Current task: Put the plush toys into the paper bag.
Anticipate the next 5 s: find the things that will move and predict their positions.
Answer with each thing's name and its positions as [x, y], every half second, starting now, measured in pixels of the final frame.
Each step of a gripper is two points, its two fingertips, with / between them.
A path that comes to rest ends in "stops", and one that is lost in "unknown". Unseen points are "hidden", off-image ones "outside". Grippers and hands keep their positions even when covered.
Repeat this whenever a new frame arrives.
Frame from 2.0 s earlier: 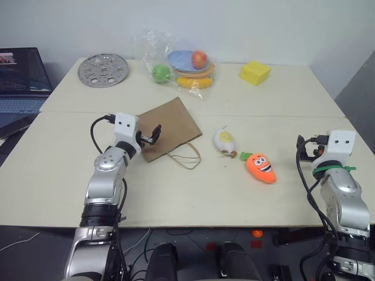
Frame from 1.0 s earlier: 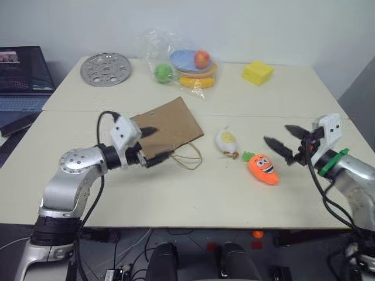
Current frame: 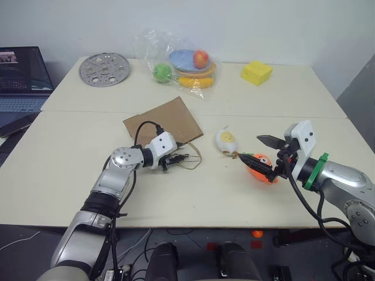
brown paper bag: [163, 129] [169, 129] [170, 130] [169, 138] [161, 131] [159, 121] [165, 125] stops
orange carrot plush toy: [261, 167] [261, 167] [261, 167] [261, 167] [261, 167] [261, 167] [261, 167] [261, 167] [260, 166] [260, 165] [222, 131]
left gripper: [184, 144]/[189, 156] [190, 120]/[190, 123] [189, 117]/[190, 119] [191, 121]/[191, 124] [160, 74]/[161, 77] [146, 49]/[149, 52] [164, 88]/[165, 91] [168, 92]/[169, 95] [170, 97]/[171, 99] [172, 100]/[173, 103] [177, 103]/[178, 105]
right gripper: [237, 155]/[257, 138] [231, 155]/[248, 136] [195, 134]/[197, 132] [170, 146]/[172, 144] [181, 155]/[183, 152] [183, 149]/[186, 146] [181, 140]/[183, 138] [210, 150]/[214, 147] [239, 166]/[247, 162] [265, 177]/[272, 174] [232, 145]/[236, 141]

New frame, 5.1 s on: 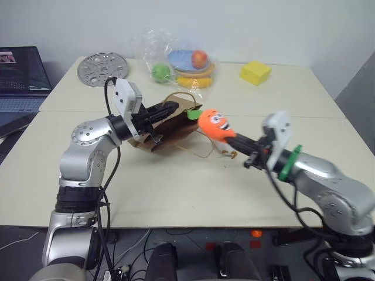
brown paper bag: [166, 124] [164, 123] [163, 124] [165, 128] [167, 127] [168, 125] [167, 126] [167, 128] [165, 130] stops
orange carrot plush toy: [214, 125] [186, 129] [168, 132] [166, 139] [166, 139] [167, 138] [167, 138] [168, 141] [171, 141] [172, 144] [169, 142]
white and yellow egg plush toy: [226, 143] [226, 143] [226, 143] [226, 143] [226, 143] [224, 143] [213, 141] [188, 133] [179, 127] [178, 130] [178, 130]
left gripper: [178, 103]/[179, 106] [181, 104]/[182, 107] [184, 105]/[185, 108] [186, 105]/[187, 107] [183, 104]/[184, 107] [182, 104]/[183, 107] [182, 104]/[183, 107] [186, 104]/[187, 107] [192, 108]/[193, 111] [191, 109]/[192, 112] [187, 108]/[188, 111]
right gripper: [225, 139]/[229, 135] [195, 138]/[198, 134] [173, 137]/[177, 131] [176, 140]/[187, 126] [211, 134]/[233, 123] [216, 148]/[233, 140] [217, 145]/[221, 142] [192, 137]/[196, 132] [179, 128]/[183, 125] [182, 139]/[189, 125] [201, 164]/[215, 145]

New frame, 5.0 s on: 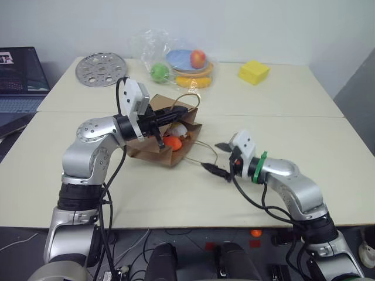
brown paper bag: [165, 131] [165, 131] [173, 128] [193, 124] [207, 123] [200, 128] [199, 129] [202, 128] [214, 132] [226, 138] [230, 146]
orange carrot plush toy: [169, 142] [170, 143] [171, 143] hidden hidden [190, 132] hidden hidden hidden hidden hidden
left gripper: [187, 108]/[188, 111] [188, 109]/[190, 112] [196, 96]/[197, 99] [208, 72]/[209, 75] [195, 74]/[201, 81] [158, 93]/[177, 111] [157, 115]/[178, 129] [173, 134]/[193, 142] [189, 129]/[196, 134] [200, 127]/[202, 132] [198, 133]/[201, 143]
right gripper: [201, 164]/[215, 145] [201, 167]/[207, 157] [213, 144]/[215, 142] [219, 104]/[221, 101] [209, 93]/[217, 83] [208, 107]/[229, 84] [216, 126]/[234, 101] [227, 150]/[241, 125] [254, 135]/[271, 109] [283, 123]/[302, 98] [284, 131]/[303, 107]

